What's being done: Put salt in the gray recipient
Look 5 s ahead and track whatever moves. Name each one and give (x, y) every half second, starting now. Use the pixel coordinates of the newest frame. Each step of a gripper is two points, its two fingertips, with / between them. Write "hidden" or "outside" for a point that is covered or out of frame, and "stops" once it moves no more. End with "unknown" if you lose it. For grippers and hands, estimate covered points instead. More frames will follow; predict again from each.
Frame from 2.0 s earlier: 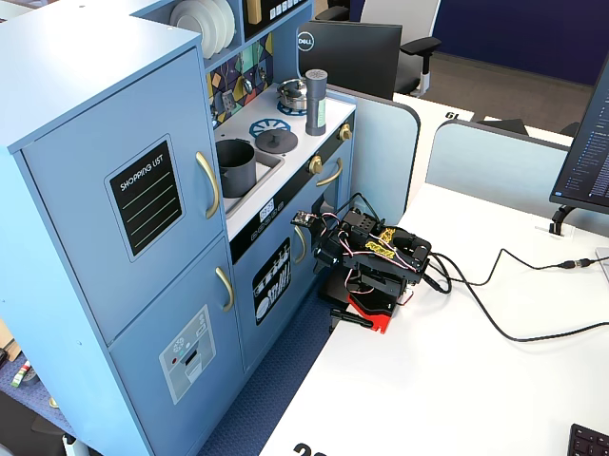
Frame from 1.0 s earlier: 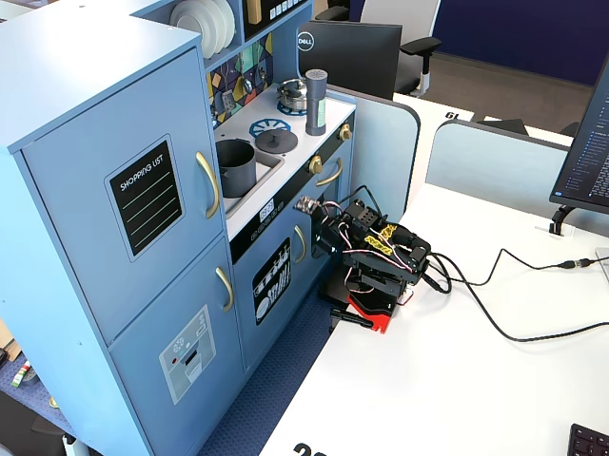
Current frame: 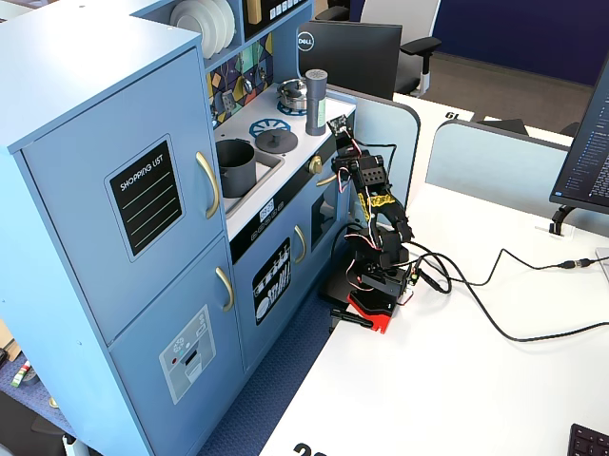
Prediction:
gray salt shaker: (316, 103) (316, 103) (316, 103) (316, 103) (316, 103) (316, 102) (314, 101) (313, 99) (280, 98) (249, 106) (223, 120)
robot gripper: (333, 159)/(337, 158) (327, 123)/(338, 125) (309, 110)/(333, 112) (299, 108)/(332, 109) (296, 105)/(328, 105) (294, 101)/(323, 101) (297, 96)/(321, 99) (299, 92)/(320, 96) (265, 86)/(286, 94) (235, 89)/(255, 101) (222, 93)/(228, 121)

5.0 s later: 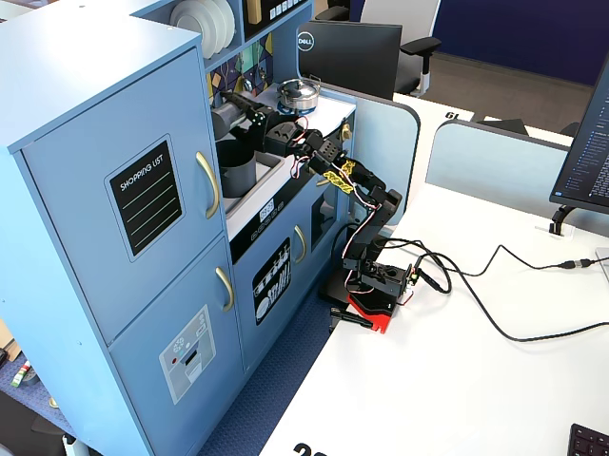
gray salt shaker: (223, 120) (221, 109) (222, 122) (220, 123) (218, 121) (222, 126) (213, 123) (216, 129) (223, 119) (282, 81) (310, 76)
robot gripper: (222, 93)/(228, 121) (217, 91)/(219, 119) (220, 106)/(214, 131) (218, 108)/(211, 132) (215, 105)/(208, 130) (220, 111)/(211, 136) (210, 107)/(205, 132) (212, 112)/(206, 137) (220, 97)/(225, 121) (269, 66)/(288, 80) (294, 67)/(316, 73)

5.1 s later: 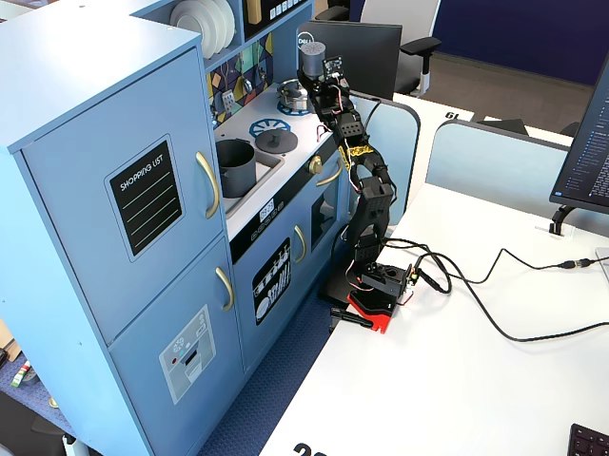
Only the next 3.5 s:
gray salt shaker: (313, 77) (318, 93) (319, 101) stops
robot gripper: (298, 69)/(320, 74) (303, 86)/(325, 90) (304, 94)/(325, 98) (302, 97)/(327, 101) (303, 118)/(327, 118) (311, 179)/(327, 173) (313, 221)/(323, 218) (315, 263)/(319, 262)

